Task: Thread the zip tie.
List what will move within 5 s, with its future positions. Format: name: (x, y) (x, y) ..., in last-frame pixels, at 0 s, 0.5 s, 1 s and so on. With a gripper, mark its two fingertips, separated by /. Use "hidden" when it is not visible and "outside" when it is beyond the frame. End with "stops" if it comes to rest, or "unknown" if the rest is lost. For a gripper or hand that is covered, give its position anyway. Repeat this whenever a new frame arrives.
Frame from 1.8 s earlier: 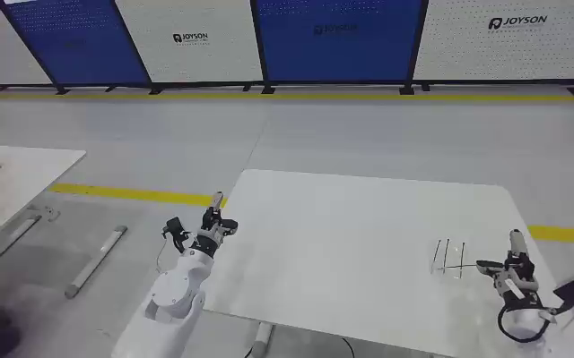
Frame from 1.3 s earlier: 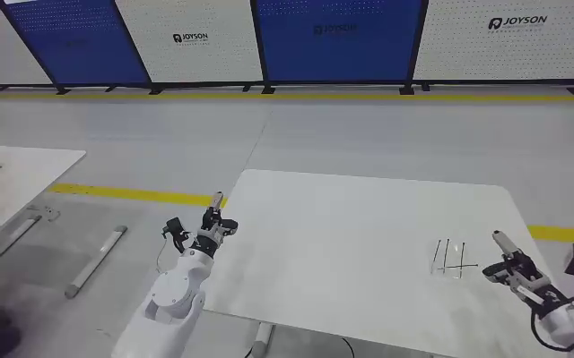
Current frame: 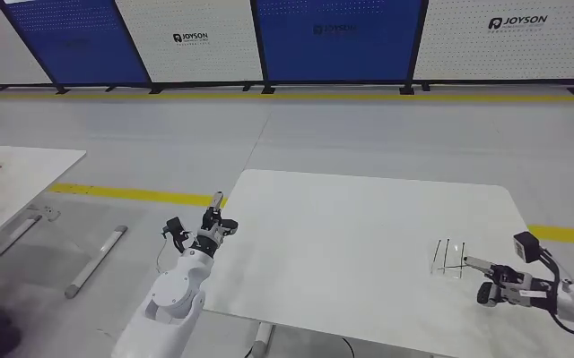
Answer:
black zip tie: (457, 267) (457, 267) (457, 267) (457, 267) (457, 267) (457, 267) (457, 267) (460, 267) (470, 260) (477, 249) (452, 242)
robot's right gripper: (466, 259)/(477, 295) (479, 239)/(497, 279) (477, 239)/(497, 279) (467, 237)/(498, 273) (463, 241)/(490, 273) (461, 249)/(481, 271) (465, 254)/(479, 270) (472, 263)/(473, 265) (486, 251)/(487, 252) (502, 247)/(502, 247) (451, 229)/(450, 229)

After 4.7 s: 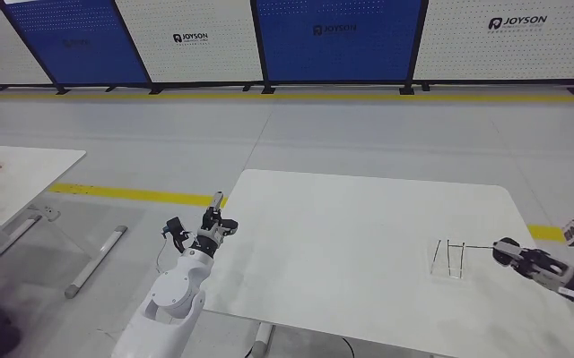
black zip tie: (473, 247) (438, 238) (395, 245) (382, 247) (358, 245) (352, 243) (349, 235) (349, 234) (343, 235) stops
robot's left gripper: (231, 220)/(220, 190) (231, 220)/(220, 190) (263, 226)/(262, 198) (276, 241)/(279, 213) (309, 242)/(316, 219) (309, 242)/(316, 219) (325, 246)/(330, 224) (335, 242)/(336, 213) (339, 244)/(341, 220) (336, 241)/(341, 218) (339, 235)/(344, 224)
robot's right gripper: (492, 244)/(492, 244) (442, 232)/(442, 232) (410, 240)/(410, 240) (399, 243)/(399, 243) (366, 241)/(366, 241) (365, 240)/(365, 240) (362, 232)/(362, 232) (362, 232)/(362, 232) (355, 234)/(355, 234) stops

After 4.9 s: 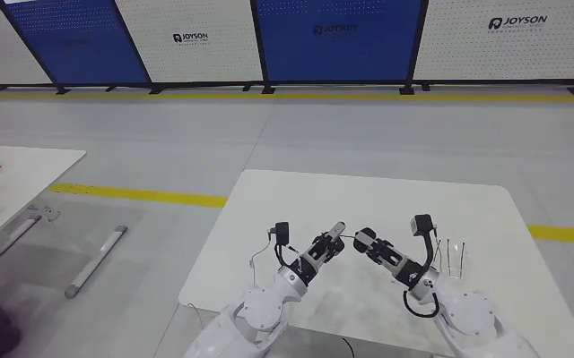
black zip tie: (342, 235) (338, 233) (334, 231) (330, 229) (319, 223) (301, 214) (309, 228) (324, 242) (330, 243) (340, 252) (343, 256)
robot's left gripper: (337, 237)/(344, 221) (343, 232)/(343, 232) (343, 231)/(343, 231) (331, 222)/(331, 222) (323, 227)/(323, 227) (292, 199)/(292, 199) (316, 223)/(316, 222) (326, 221)/(326, 221) (322, 208)/(322, 208) (344, 247)/(344, 247) (346, 249)/(346, 249)
robot's right gripper: (355, 234)/(355, 234) (355, 234)/(355, 234) (355, 234)/(355, 234) (376, 231)/(374, 243) (388, 231)/(382, 244) (388, 231)/(382, 244) (388, 231)/(382, 244) (388, 231)/(382, 244) (388, 231)/(382, 244) (388, 231)/(382, 244) (395, 230)/(409, 236)

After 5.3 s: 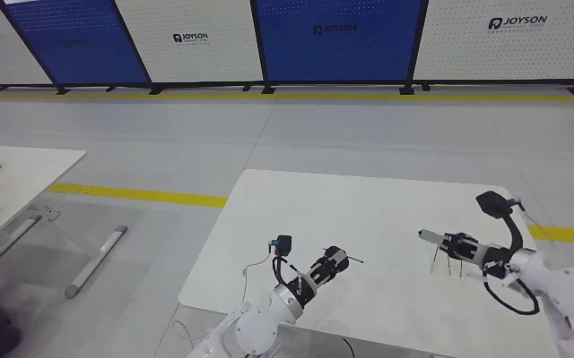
robot's right gripper: (419, 234)/(453, 245) (422, 236)/(458, 247) (432, 247)/(468, 257) (432, 247)/(468, 257) (420, 244)/(470, 249) (421, 236)/(464, 247) (429, 244)/(475, 251) (426, 240)/(471, 247) (430, 245)/(457, 251) (434, 250)/(456, 257) (435, 256)/(457, 263)

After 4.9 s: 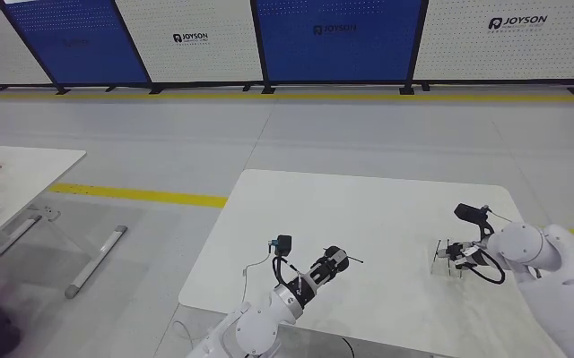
black zip tie: (343, 256) (343, 256) (343, 256) (343, 256) (343, 256) (343, 256) (343, 256) (343, 256) (343, 256) (343, 256) (341, 243)
black zip tie: (448, 257) (449, 257) (449, 257) (449, 256) (447, 253) (454, 242) (449, 234) (422, 223) (418, 222) stops
robot's left gripper: (346, 249)/(346, 249) (346, 249)/(346, 249) (346, 249)/(346, 249) (346, 249)/(346, 249) (346, 249)/(346, 249) (346, 249)/(346, 249) (346, 249)/(346, 249) (346, 249)/(346, 249) (346, 249)/(346, 249) (346, 249)/(346, 249) (344, 238)/(344, 237)
robot's right gripper: (436, 254)/(457, 261) (436, 255)/(457, 262) (439, 255)/(455, 260) (437, 255)/(451, 260) (444, 255)/(444, 255) (455, 241)/(456, 242) (452, 234)/(452, 234) (414, 217)/(414, 217) stops

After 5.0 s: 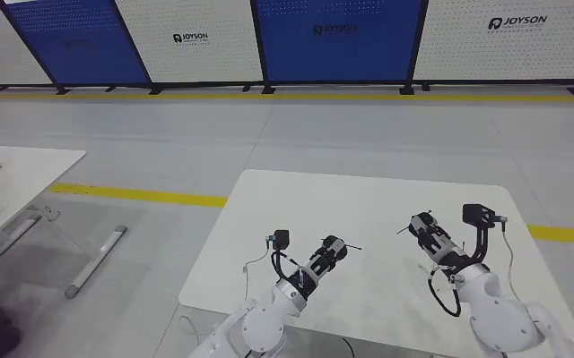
black zip tie: (341, 243) (349, 244) (349, 240) (347, 236) stops
black zip tie: (414, 223) (408, 224) (405, 230) (402, 236) (393, 236) (388, 231) stops
robot's left gripper: (344, 238)/(344, 237) (354, 238)/(354, 238) (354, 238)/(354, 238) (350, 227)/(350, 227) stops
robot's right gripper: (411, 217)/(411, 217) (404, 219)/(404, 219) (402, 229)/(402, 229) (402, 229)/(402, 229) (389, 229)/(389, 229) (385, 226)/(386, 226) stops

